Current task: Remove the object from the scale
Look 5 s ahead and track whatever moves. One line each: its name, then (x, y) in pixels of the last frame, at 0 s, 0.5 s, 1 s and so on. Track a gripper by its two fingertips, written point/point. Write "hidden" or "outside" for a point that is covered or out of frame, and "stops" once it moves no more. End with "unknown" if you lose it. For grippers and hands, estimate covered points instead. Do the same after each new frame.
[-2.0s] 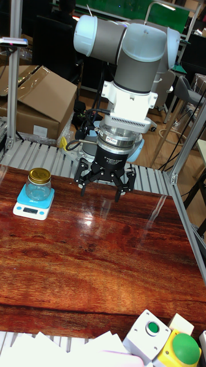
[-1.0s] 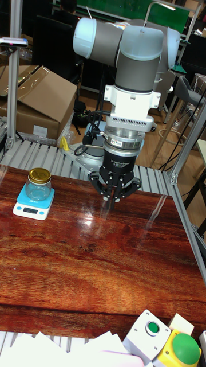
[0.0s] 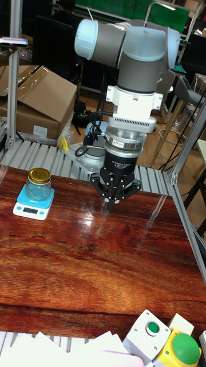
black two-finger gripper: (109, 210)/(111, 211) (107, 209)/(109, 210) (104, 207)/(106, 207) (98, 202)/(100, 202) (95, 202)/(98, 202) (93, 201)/(96, 201) (84, 194)/(86, 194) (74, 187)/(77, 187) (63, 182)/(69, 182) (52, 178)/(62, 177) (43, 175)/(60, 173)

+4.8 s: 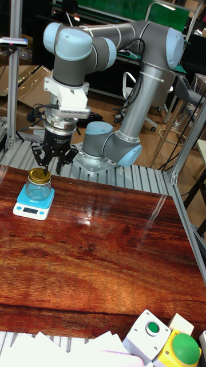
glass jar with gold lid: (39, 185) (39, 185) (39, 185) (39, 185) (39, 185) (39, 185) (39, 185) (38, 185) (37, 185) (36, 185) (44, 179)
black two-finger gripper: (45, 175)/(58, 174) (39, 175)/(62, 172) (34, 174)/(62, 170) (31, 174)/(58, 169) (28, 174)/(56, 169) (27, 177)/(54, 172) (26, 179)/(53, 175) (27, 180)/(51, 176) (28, 181)/(50, 177) (26, 179)/(49, 177) (34, 173)/(57, 172)

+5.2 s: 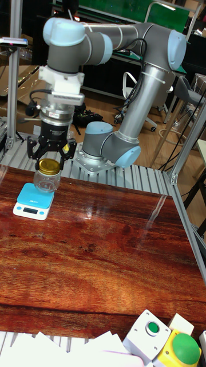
glass jar with gold lid: (48, 176) (50, 175) (54, 176) (64, 184) (71, 191) (78, 201) (84, 212) (91, 223) (92, 235) (92, 248) (91, 252)
black two-finger gripper: (37, 170)/(61, 170) (40, 169)/(64, 169) (44, 169)/(68, 171) (53, 178)/(78, 179) (60, 184)/(87, 185) (67, 195)/(93, 196) (73, 206)/(100, 207) (79, 216)/(107, 218) (80, 229)/(108, 230) (81, 243)/(108, 243) (80, 246)/(107, 247)

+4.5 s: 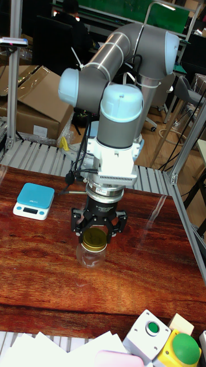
glass jar with gold lid: (92, 248) (91, 252) (89, 256) (90, 256) (90, 257) (89, 257) stops
black two-finger gripper: (81, 243)/(108, 243) (80, 246)/(107, 247) (79, 250)/(106, 251) (79, 251)/(107, 251) (79, 252)/(106, 251) (79, 252)/(106, 251) (78, 251)/(106, 248) (77, 249)/(106, 246) (81, 236)/(107, 234) (87, 220)/(109, 219) (93, 219)/(116, 218)

